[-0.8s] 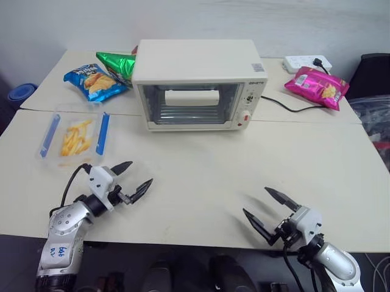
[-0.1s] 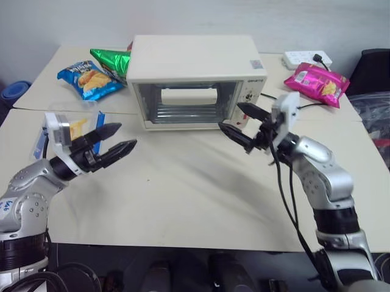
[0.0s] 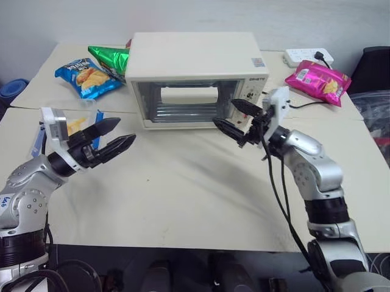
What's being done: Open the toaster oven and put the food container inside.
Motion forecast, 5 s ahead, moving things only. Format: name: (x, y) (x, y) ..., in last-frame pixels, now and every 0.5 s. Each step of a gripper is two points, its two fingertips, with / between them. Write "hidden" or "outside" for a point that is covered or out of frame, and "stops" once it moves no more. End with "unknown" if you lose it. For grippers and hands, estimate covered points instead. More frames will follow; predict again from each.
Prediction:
glass toaster oven door with white handle: (188, 102) (185, 117) (184, 131) (187, 143) (191, 150) (195, 151) (195, 151) (193, 151) stops
clear food container with blue clips and fries: (66, 133) (65, 134) (63, 135) (67, 135) (73, 135) (78, 133) (80, 132) (85, 131) (85, 133) (128, 135) (190, 135)
left gripper: (121, 119)/(136, 135) (114, 103)/(125, 113) (129, 106)/(135, 110) (157, 136)/(158, 138) (144, 155)/(144, 157) (84, 162)/(87, 164) (60, 156)/(63, 158) (68, 143)/(71, 146) (54, 142)/(56, 146) (93, 135)/(94, 141) (157, 122)/(158, 130)
right gripper: (231, 100)/(213, 119) (219, 121)/(202, 144) (214, 141)/(199, 165) (236, 155)/(221, 179) (258, 152)/(241, 177) (239, 144)/(225, 175) (229, 139)/(217, 175) (231, 139)/(217, 174) (232, 144)/(218, 176) (242, 151)/(226, 181) (255, 155)/(236, 182)

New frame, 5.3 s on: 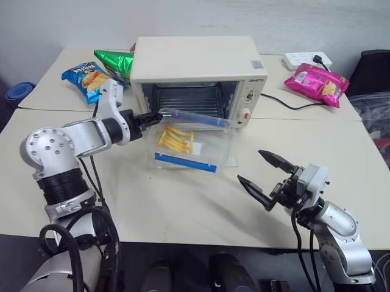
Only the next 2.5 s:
glass toaster oven door with white handle: (191, 150) (193, 150) (193, 150) (190, 150) (186, 151) (183, 151)
clear food container with blue clips and fries: (191, 141) (195, 140) (192, 124) (185, 106) (181, 105) (178, 105)
left gripper: (161, 114)/(163, 117) (158, 151)/(160, 153) (175, 146)/(176, 148) (163, 127)/(167, 132) (142, 144)/(145, 163) (136, 154)/(133, 185)
right gripper: (258, 151)/(237, 175) (230, 165)/(225, 173) (217, 143)/(216, 145) (227, 124)/(226, 126) (238, 144)/(237, 146) (227, 164)/(226, 166)

